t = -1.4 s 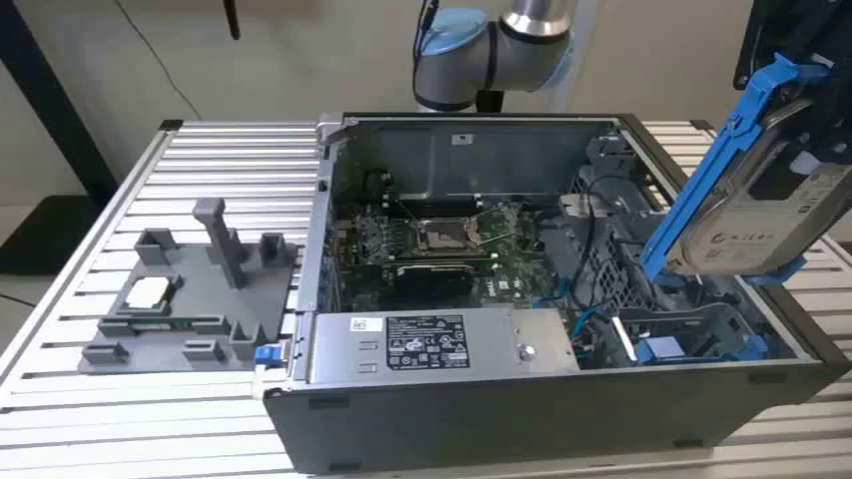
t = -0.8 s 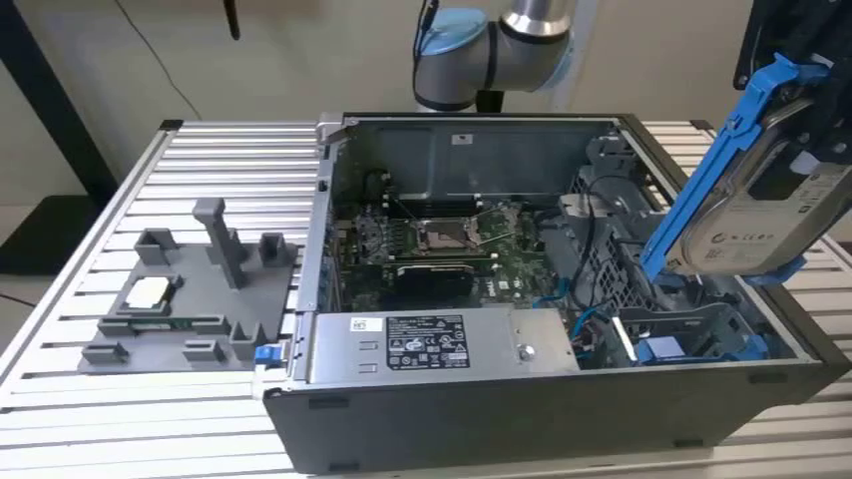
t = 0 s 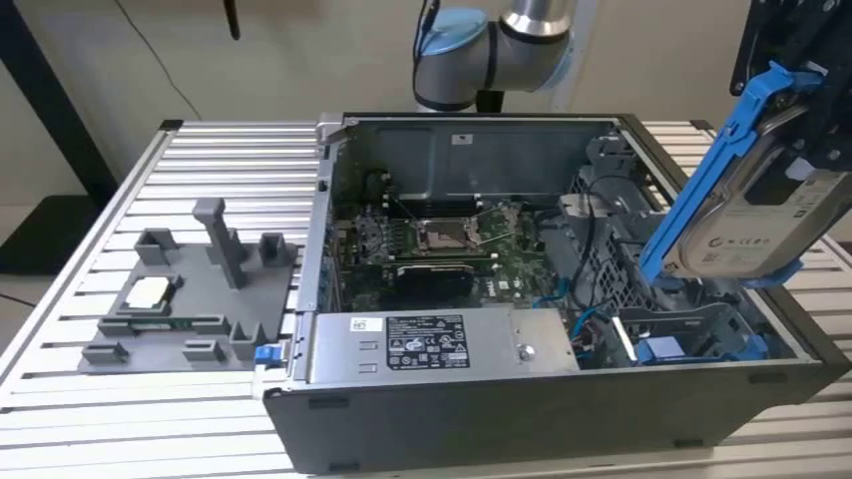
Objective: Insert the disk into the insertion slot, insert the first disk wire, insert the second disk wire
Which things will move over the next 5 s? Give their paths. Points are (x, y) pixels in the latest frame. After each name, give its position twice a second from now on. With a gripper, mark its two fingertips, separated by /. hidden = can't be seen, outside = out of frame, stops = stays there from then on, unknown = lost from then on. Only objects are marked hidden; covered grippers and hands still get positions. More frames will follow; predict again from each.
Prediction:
hard disk in blue caddy: (777, 185) (774, 189) (771, 193) (768, 198) (765, 202) (763, 206) (760, 209) (758, 213) (755, 216) (752, 220) (749, 226)
gripper: (738, 177)/(760, 198) (735, 182)/(757, 203) (732, 186)/(753, 208) (729, 191)/(750, 213) (727, 194)/(748, 216) (726, 194)/(747, 216) (725, 196)/(746, 218) (723, 200)/(743, 222) (721, 203)/(741, 225) (719, 206)/(738, 228) (715, 211)/(735, 233)

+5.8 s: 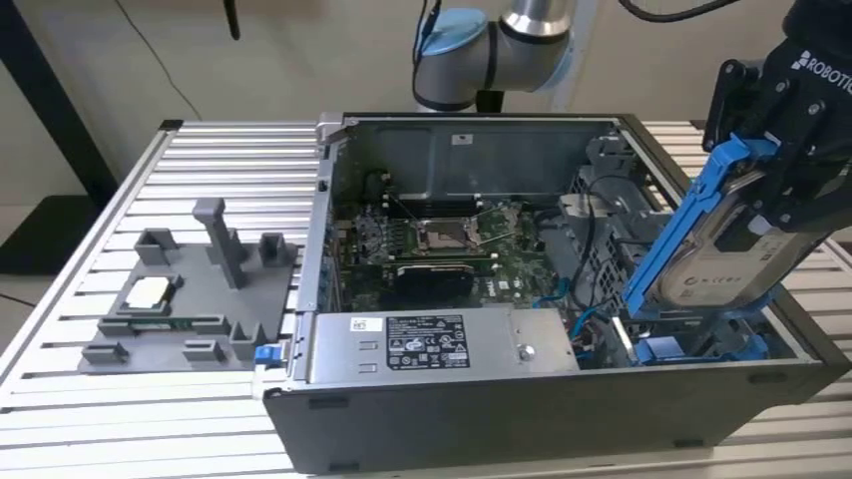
hard disk in blue caddy: (743, 237) (740, 243) (736, 249) (735, 252) (734, 253) (733, 254) (732, 256) (731, 257) (729, 259) stops
gripper: (711, 222)/(730, 244) (710, 229)/(729, 251) (710, 235)/(728, 258) (710, 239)/(728, 261) (710, 239)/(728, 261) (710, 241)/(728, 263) (710, 242)/(728, 265) (709, 243)/(727, 265) (706, 245)/(724, 268) stops

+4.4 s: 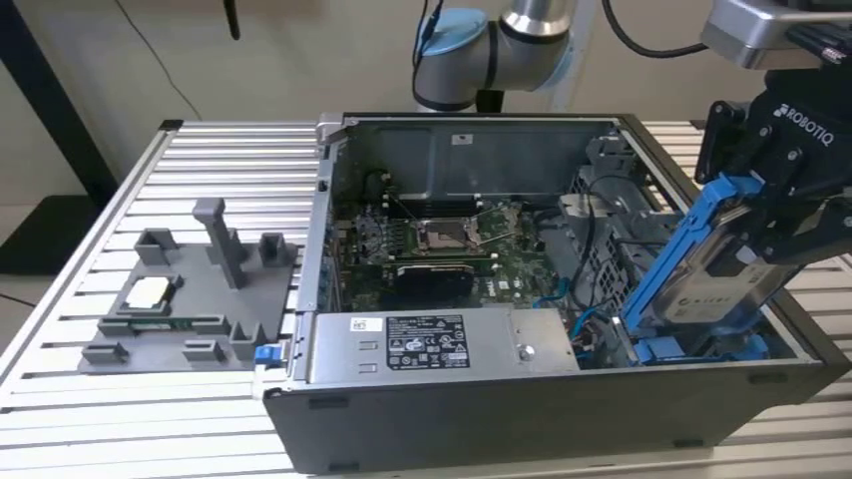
hard disk in blue caddy: (727, 261) (725, 264) (723, 267) (720, 273) (715, 281) (709, 287) (702, 299) (693, 313) (676, 335) (663, 353) (663, 353)
gripper: (703, 248)/(720, 270) (702, 250)/(719, 272) (704, 254)/(721, 276) (700, 260)/(716, 282) (695, 267)/(711, 289) (690, 274)/(705, 296) (685, 278)/(699, 300) (684, 279)/(699, 301) (686, 268)/(707, 298) (690, 261)/(711, 290) (685, 254)/(705, 283)

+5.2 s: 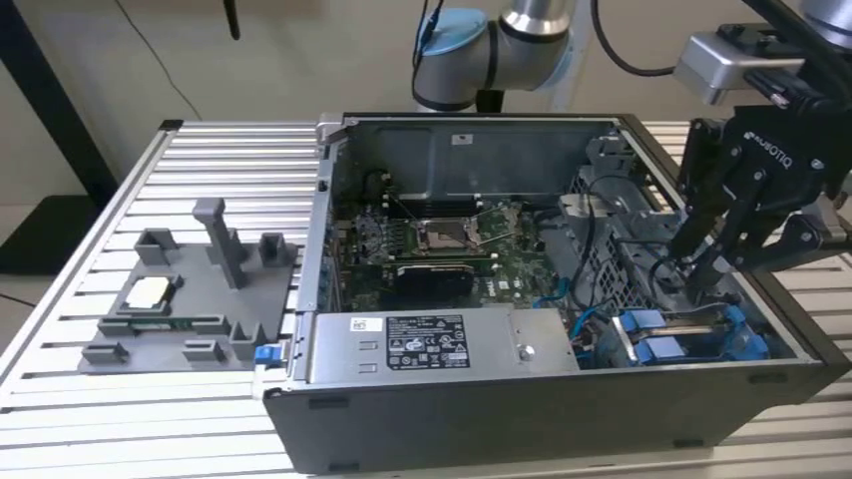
gripper: (682, 252)/(702, 280) (681, 246)/(701, 273) (679, 241)/(699, 269) (676, 239)/(695, 266) (675, 237)/(694, 264) (673, 238)/(690, 261) (675, 242)/(684, 255) stops

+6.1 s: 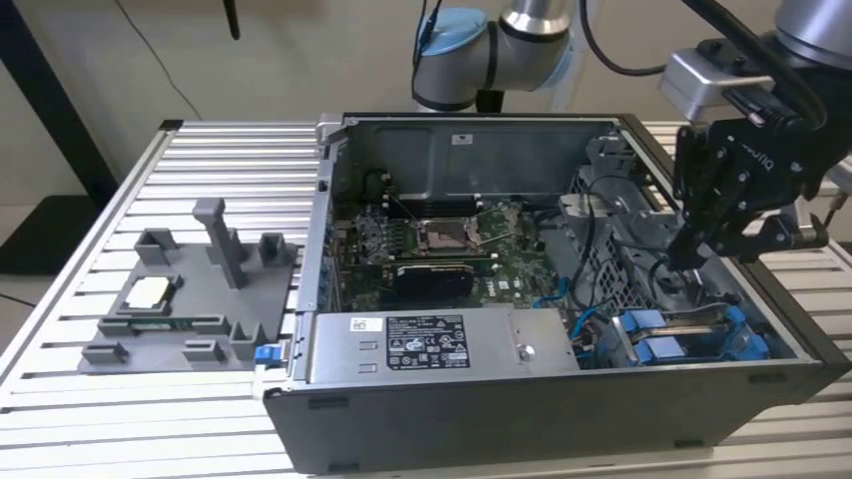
black disk wire: (659, 250) (660, 252) (660, 254) (661, 256) (662, 257) (662, 257) (661, 258) (660, 261) (659, 265) (661, 268) (664, 271)
gripper: (681, 255)/(687, 263) (683, 259)/(689, 267) (685, 263)/(691, 271) (685, 264)/(691, 273) (685, 264)/(691, 273) (685, 264)/(691, 273) (685, 264)/(691, 273) (681, 265)/(687, 274) (681, 271)/(687, 280) (685, 281)/(691, 291) (689, 289)/(695, 299)

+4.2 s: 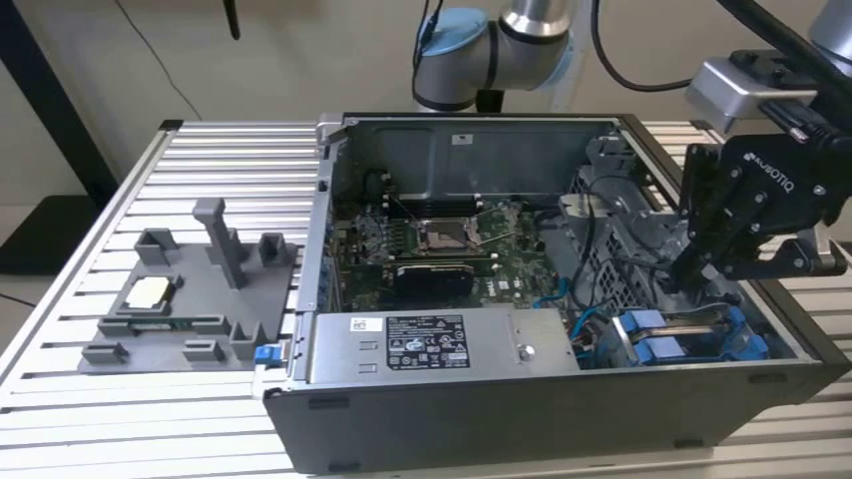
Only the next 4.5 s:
black disk wire: (659, 266) (662, 269) (665, 273) (668, 275) (675, 271) (682, 267) (688, 263) stops
gripper: (683, 275)/(689, 284) (686, 285)/(693, 294) (690, 290)/(696, 299) (695, 292)/(701, 301) (714, 294)/(720, 304) (735, 297)/(742, 306) stops

